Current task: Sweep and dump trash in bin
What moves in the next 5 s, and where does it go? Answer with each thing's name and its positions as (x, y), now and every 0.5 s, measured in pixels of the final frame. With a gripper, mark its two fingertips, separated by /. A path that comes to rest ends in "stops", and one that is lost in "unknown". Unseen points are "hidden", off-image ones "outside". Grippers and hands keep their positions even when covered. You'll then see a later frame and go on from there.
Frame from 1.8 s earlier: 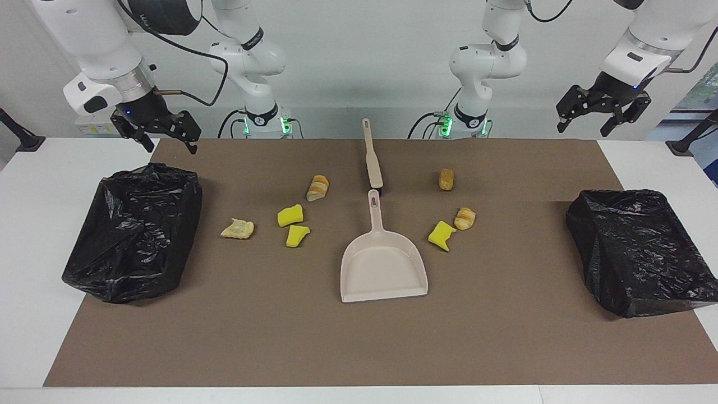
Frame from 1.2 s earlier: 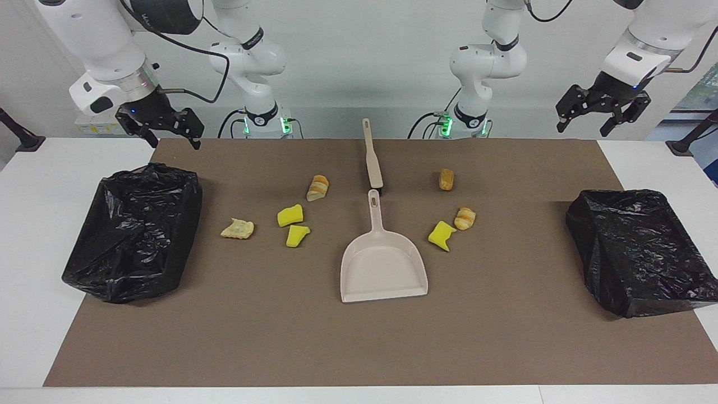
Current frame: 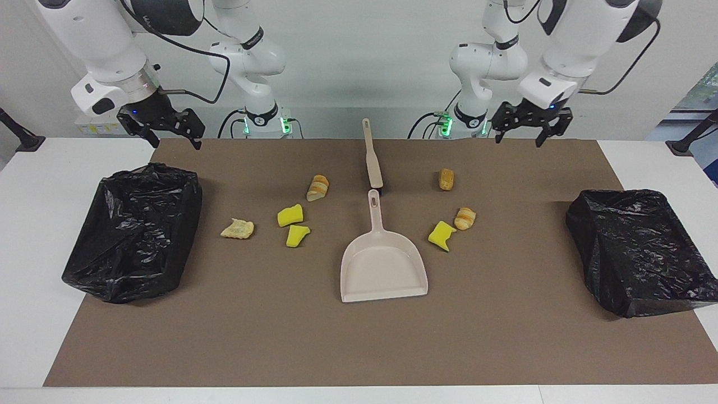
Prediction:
beige dustpan: (383, 261) (383, 261) (383, 261) (383, 261) (383, 261) (383, 261) (383, 261) (383, 261) (383, 261) (379, 261) (354, 261)
beige hand brush: (372, 158) (372, 158) (372, 158) (372, 158) (375, 165) (410, 172) (442, 177) (489, 172) (490, 182) (488, 205) (478, 237)
robot's left gripper: (442, 142)/(475, 144) (386, 137)/(415, 138) (359, 140)/(385, 139) (360, 139)/(377, 139) (371, 144)/(378, 145) (412, 145)/(420, 146) (460, 151)/(468, 150) (466, 144)/(473, 141) (468, 165)/(475, 163) (485, 193)/(494, 194) (489, 212)/(497, 216)
robot's right gripper: (161, 145)/(200, 147) (168, 148)/(206, 149) (192, 160)/(230, 159) (229, 171)/(267, 172) (271, 186)/(307, 189) (299, 206)/(333, 209) (339, 203)/(371, 206) (364, 210)/(394, 212) (371, 216)/(385, 217) (373, 212)/(383, 212) (311, 218)/(321, 213)

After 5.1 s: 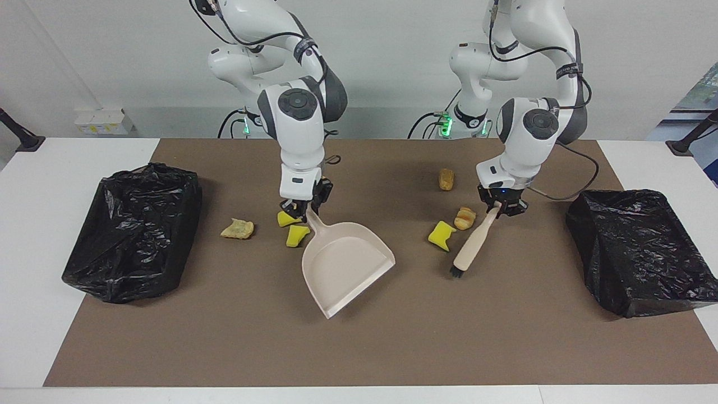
beige dustpan: (344, 261) (335, 253) (333, 234) (341, 216) (345, 204) stops
beige hand brush: (475, 240) (467, 229) (458, 199) (471, 180) (472, 169) (450, 177) (429, 193) (418, 199) (404, 197) (376, 182) (375, 160)
brown bread roll: (447, 180) (447, 180) (447, 180) (446, 178) (444, 176) (431, 181) (406, 191) (401, 192) stops
striped croissant piece: (464, 218) (463, 217) (456, 194) (457, 190) (456, 189) (444, 198) (423, 215) (410, 220) (396, 221) (374, 220) (362, 218)
yellow sponge piece: (442, 235) (439, 230) (421, 210) (421, 209) (421, 209) (418, 210) (408, 213) (395, 216) (378, 219) (350, 222) (347, 222)
robot's left gripper: (489, 213)/(496, 217) (483, 189)/(489, 194) (474, 158)/(481, 162) (463, 140)/(471, 138) (445, 141)/(451, 138) (422, 157)/(428, 154) (402, 173)/(408, 171) (398, 173)/(405, 171) (387, 171)/(394, 170) (351, 151)/(358, 151) (370, 125)/(377, 124)
robot's right gripper: (303, 221)/(312, 215) (285, 228)/(290, 219) (298, 213)/(300, 204) (308, 201)/(309, 193) (305, 198)/(306, 190) stops

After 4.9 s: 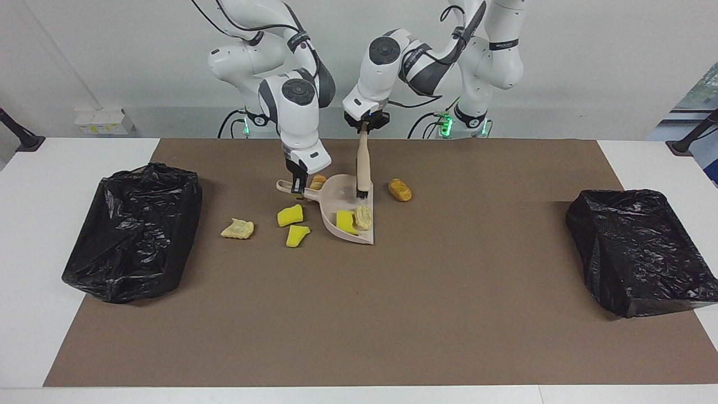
beige dustpan: (341, 206) (341, 206) (341, 206) (341, 206) (342, 206) (343, 207) (344, 208) (326, 196) (274, 195) (217, 194) (169, 190)
beige hand brush: (363, 162) (410, 154) (401, 172) (374, 177) (359, 165) (367, 148) (370, 145) (434, 159) (417, 156) (391, 150) (382, 146)
brown bread roll: (399, 190) (399, 190) (394, 193) (366, 196) (346, 195) (352, 190) (354, 190) (335, 177) (281, 178) (223, 180) (179, 176)
striped croissant piece: (362, 218) (362, 218) (362, 218) (355, 216) (349, 213) (349, 212) (351, 212) (332, 202) (279, 201) (222, 199) (175, 194)
yellow sponge piece: (347, 222) (347, 222) (347, 222) (342, 220) (339, 219) (340, 219) (342, 219) (321, 211) (267, 211) (207, 211) (158, 205)
robot's left gripper: (360, 130)/(367, 131) (388, 128)/(394, 124) (376, 156)/(382, 153) (353, 153)/(360, 153) (346, 140)/(353, 140) (359, 118)/(366, 117) (397, 111)/(405, 109) (427, 130)/(435, 128) (418, 138)/(426, 137) (377, 122)/(384, 122) (372, 123)/(379, 123)
robot's right gripper: (301, 199)/(303, 191) (301, 199)/(303, 191) (301, 199)/(303, 191) (301, 199)/(303, 190) (301, 198)/(303, 190) (303, 199)/(305, 191) (297, 199)/(298, 191) (277, 198)/(279, 189) (229, 190)/(231, 180) (154, 193)/(158, 182) (88, 180)/(94, 170)

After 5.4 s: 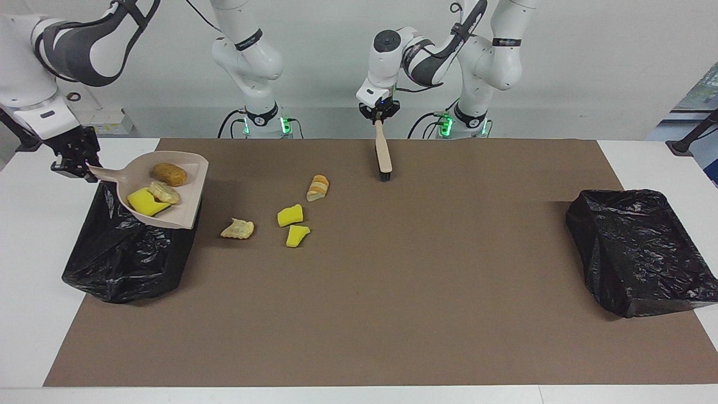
beige dustpan: (158, 189) (105, 193) (98, 189) (125, 192) (191, 203) (251, 216) (289, 229) (326, 240) (360, 247) (378, 250) (383, 252)
brown bread roll: (168, 174) (152, 185) (175, 188) (176, 186) hidden (176, 186) stops
striped croissant piece: (164, 192) (144, 202) (171, 204) (172, 203) hidden (172, 203) stops
yellow sponge piece: (146, 202) (128, 216) (154, 223) stops
robot's left gripper: (372, 125)/(381, 124) (376, 134)/(402, 132) (436, 159)/(466, 158) (486, 139)/(520, 141) (530, 134)/(568, 136) (539, 138)/(580, 141) (540, 130)/(580, 133) (544, 130)/(584, 132) (544, 129)/(584, 132) (544, 129)/(584, 132) (545, 123)/(586, 126)
robot's right gripper: (50, 181)/(55, 171) (32, 179)/(36, 168) (19, 172)/(23, 161) (52, 178)/(56, 168) (127, 183)/(133, 173) (215, 187)/(223, 179) (275, 190)/(286, 186) (325, 196)/(336, 194) (369, 202)/(380, 201) (376, 207)/(387, 207) (372, 200)/(393, 200)

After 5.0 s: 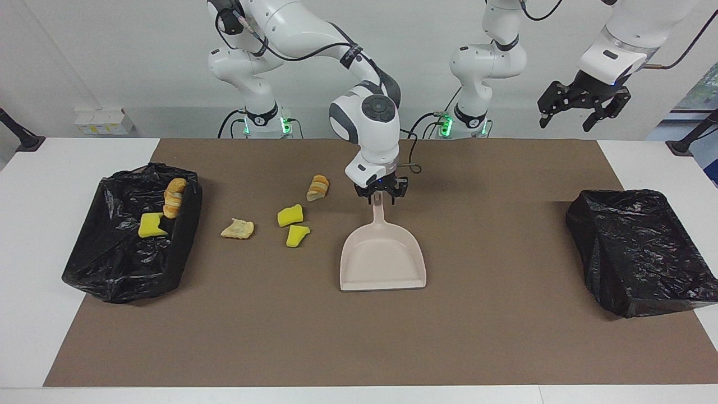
beige dustpan: (383, 252) (383, 252) (383, 252) (383, 252) (383, 252) (383, 252) (383, 252) (383, 248) (386, 222) (385, 198) (373, 185)
beige hand brush: hidden (379, 145) (379, 145) (379, 145) (379, 145) (379, 145) (378, 145) (337, 145) (300, 165) (261, 189) (229, 210)
robot's left gripper: (545, 125)/(585, 128) (540, 120)/(580, 123) (472, 157)/(510, 161) (392, 185)/(425, 186) (367, 199)/(397, 199) (370, 203)/(396, 203) (370, 207)/(393, 207) (385, 200)/(395, 201) (418, 177)/(427, 183) (425, 167)/(430, 175) (408, 155)/(412, 162)
robot's right gripper: (372, 203)/(392, 203) (367, 161)/(397, 163) (365, 133)/(393, 135) (367, 123)/(393, 123) (368, 123)/(392, 124) (374, 127)/(386, 127) (371, 128)/(378, 129) (340, 121)/(347, 123) (309, 130)/(316, 133) (270, 161)/(277, 163) (225, 184)/(233, 186)

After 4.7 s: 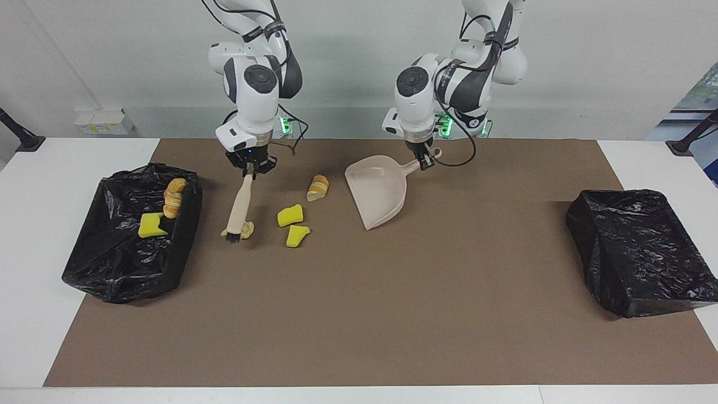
beige dustpan: (380, 189) (367, 183) stops
beige hand brush: (240, 205) (220, 214) (218, 217) (235, 219) (257, 220) (316, 195) (346, 182) (336, 177) (314, 173) (299, 179) (310, 185)
pale pastry piece: (238, 229) (238, 229) (240, 229) (253, 224) (272, 222) (334, 197) (360, 186) stops
yellow sponge piece: (291, 214) (291, 214) (291, 214) (291, 214) (299, 213) (337, 184) (356, 171) stops
yellow sponge piece: (297, 236) (297, 236) (297, 236) (297, 236) (297, 236) (337, 218) (360, 209) (351, 212) (344, 213) stops
striped croissant piece: (317, 187) (317, 187) (317, 187) (317, 187) (317, 187) (323, 180) (332, 179) stops
robot's left gripper: (418, 161)/(423, 169) (399, 152)/(404, 158) (398, 152)/(404, 158) (400, 151)/(405, 157) (402, 150)/(408, 156) stops
robot's right gripper: (247, 176)/(255, 178) (220, 187)/(229, 189) (210, 192)/(219, 192) (240, 194)/(248, 194) (280, 187)/(288, 187) (315, 170)/(323, 169) (337, 157)/(344, 155) (322, 150)/(329, 148) (299, 146)/(307, 144) (287, 155)/(294, 153) (301, 160)/(309, 159)

